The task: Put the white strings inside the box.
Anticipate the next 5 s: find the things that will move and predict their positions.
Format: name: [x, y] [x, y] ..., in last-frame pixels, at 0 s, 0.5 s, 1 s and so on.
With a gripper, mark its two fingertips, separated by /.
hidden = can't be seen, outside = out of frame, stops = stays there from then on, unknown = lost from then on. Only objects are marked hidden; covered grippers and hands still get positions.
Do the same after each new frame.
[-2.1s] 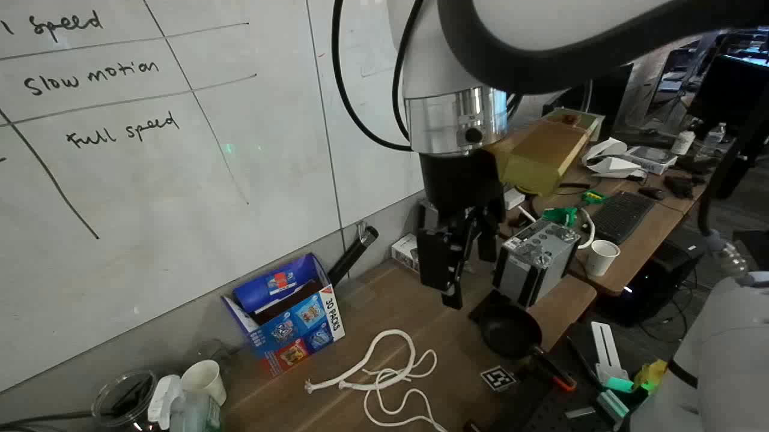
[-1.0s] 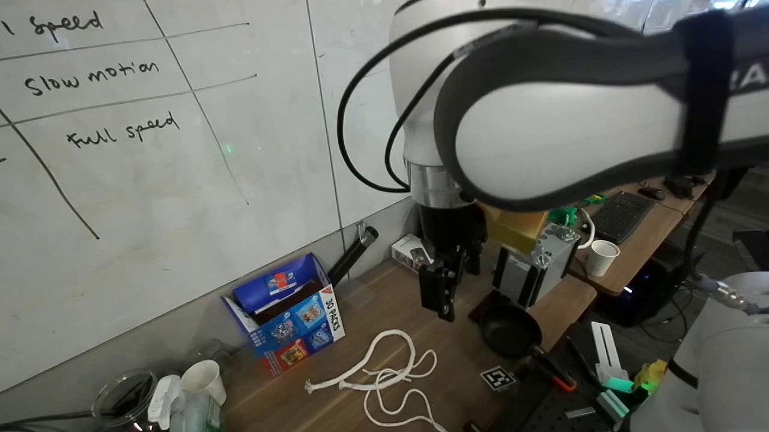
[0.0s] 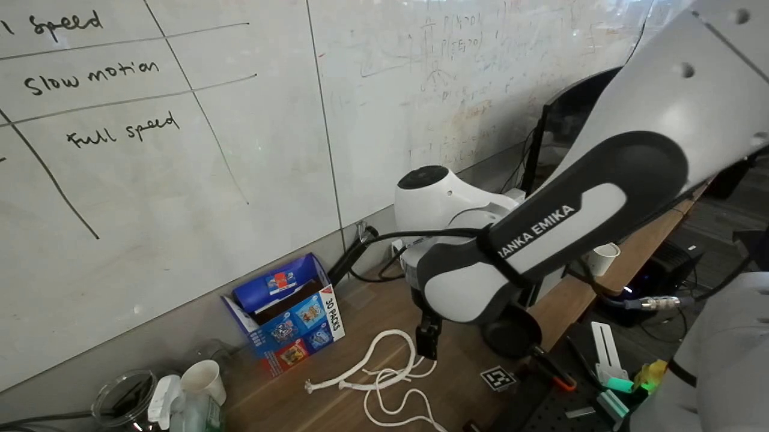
gripper: [442, 317]/[432, 354] [438, 334]/[432, 368] [425, 349]/[424, 382] [413, 355]/[415, 385] [406, 359]/[410, 387] [400, 360]/[404, 387] [398, 363]/[402, 390] [396, 361]/[401, 389] [392, 359]/[397, 388] [392, 358]/[397, 387] [392, 363]/[396, 382]

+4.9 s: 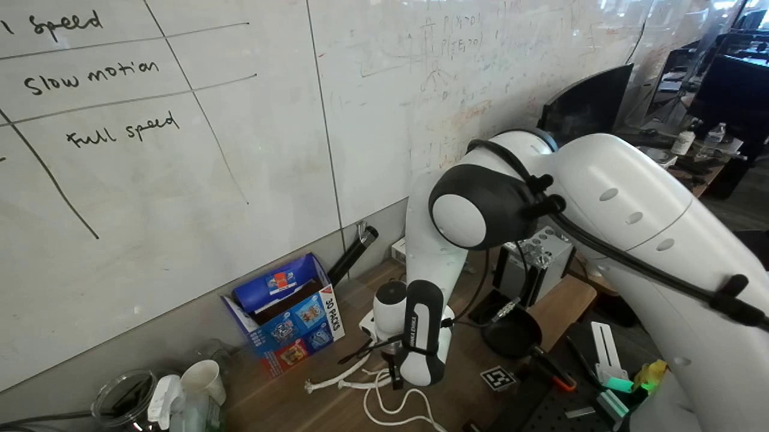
thick white rope: [370, 361] [364, 358] [356, 355] [341, 347] [325, 322] [305, 292] [291, 273] [293, 275] [314, 300] [332, 324] [346, 337]
thin white string: [399, 395] [395, 392] [390, 392] [370, 386] [334, 354] [296, 315] [280, 299] [285, 307] [299, 330] [303, 346] [311, 351]
gripper: [392, 362]/[396, 384] [393, 369]/[393, 373] [389, 370]/[389, 373] [360, 349]/[360, 353] [328, 298]/[326, 302] [284, 248]/[281, 251] [259, 215]/[254, 217] [272, 225]/[268, 226] [290, 264]/[286, 266] [302, 294]/[298, 296] [320, 322]/[317, 324]

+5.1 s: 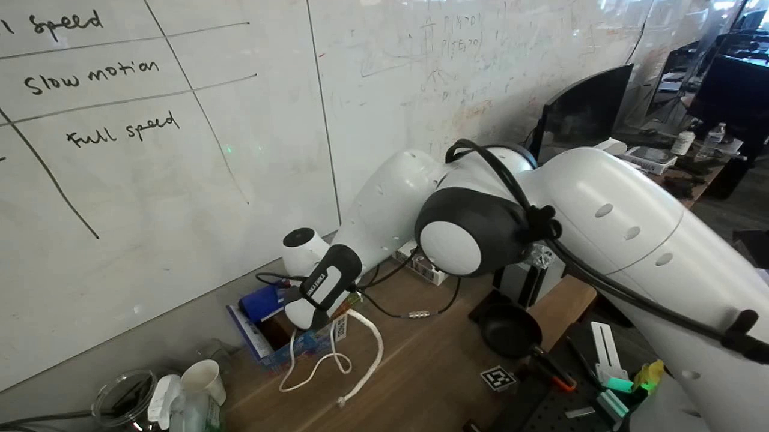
gripper: [324, 328]/[321, 330] [320, 330]/[317, 333] [319, 323]/[308, 332] [316, 309]/[291, 328] [300, 284]/[272, 304] [309, 257]/[280, 278] [352, 261]/[325, 284] [375, 286]/[354, 309] [384, 306]/[367, 328] [384, 319]/[371, 342] [371, 321]/[355, 341]

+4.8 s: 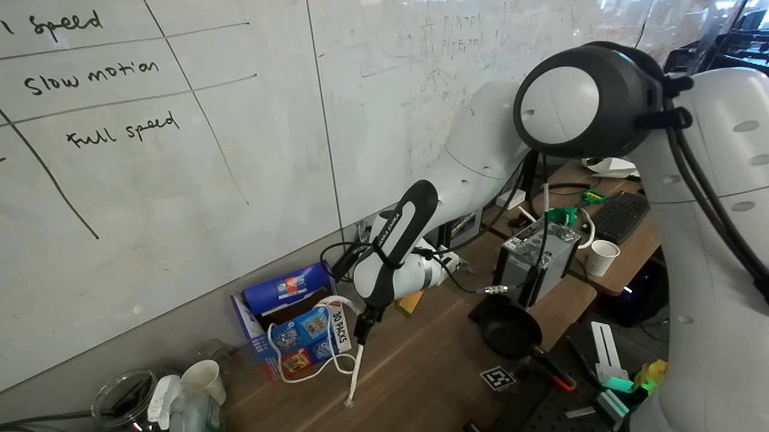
thick white rope: [340, 335] [340, 335] [340, 335] [340, 334] [339, 335] [335, 335] [322, 332] [293, 312] [270, 286] [278, 260] [300, 273]
gripper: [377, 320]/[362, 342] [367, 320]/[352, 338] [366, 317]/[350, 336] [364, 320]/[351, 336] [359, 328]/[355, 332] [356, 330]/[354, 332] [338, 326]/[336, 328] [306, 294]/[303, 296] [279, 242]/[275, 242] [277, 218]/[273, 218] [301, 239]/[297, 240]

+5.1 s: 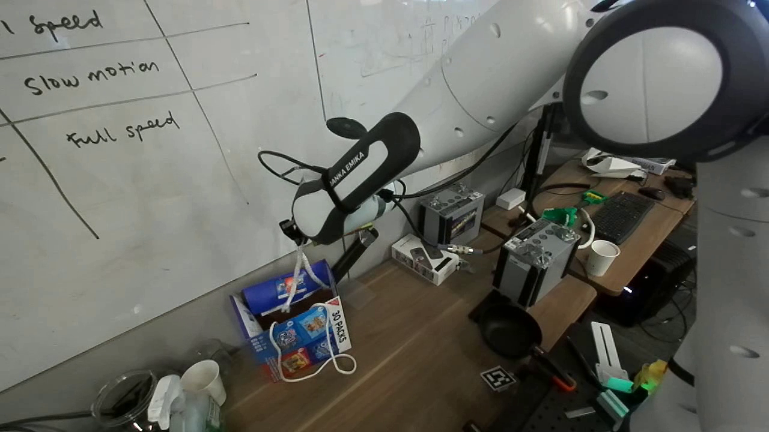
thick white rope: [303, 275] [307, 287] [301, 301] [298, 309] [299, 316] stops
gripper: [303, 241]/[299, 242] [307, 258]/[303, 260] [303, 279]/[300, 281] [310, 282]/[297, 289] [323, 278]/[294, 294] [348, 301]/[318, 321] [373, 333]/[345, 356] [380, 355]/[355, 379] [371, 361]/[347, 385] [363, 361]/[340, 383] [359, 360]/[337, 383]

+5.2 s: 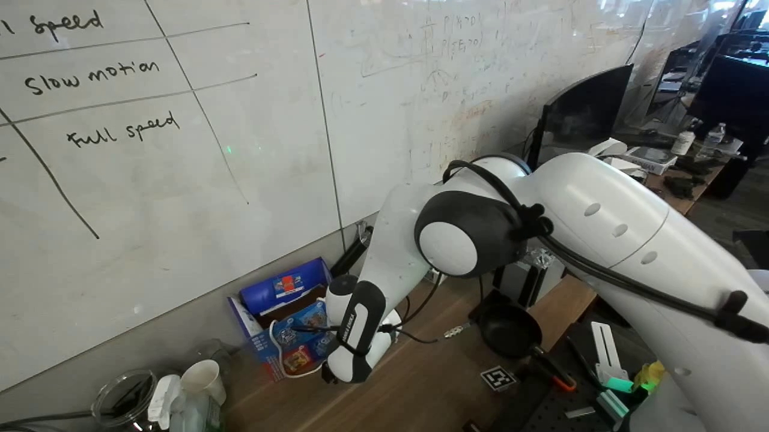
thin white string: [310, 346] [311, 341] [312, 339] [312, 336] [312, 336] [312, 335] [312, 335] [312, 335] [312, 335] [308, 332] [303, 329]
gripper: [358, 358]/[336, 380] [356, 353]/[335, 374] [356, 348]/[335, 368] [356, 343]/[335, 363] [355, 337]/[334, 358] [356, 331]/[338, 353] [353, 327]/[336, 350] [353, 322]/[337, 346] [351, 327]/[345, 337] [346, 325]/[346, 325] [334, 310]/[334, 310]

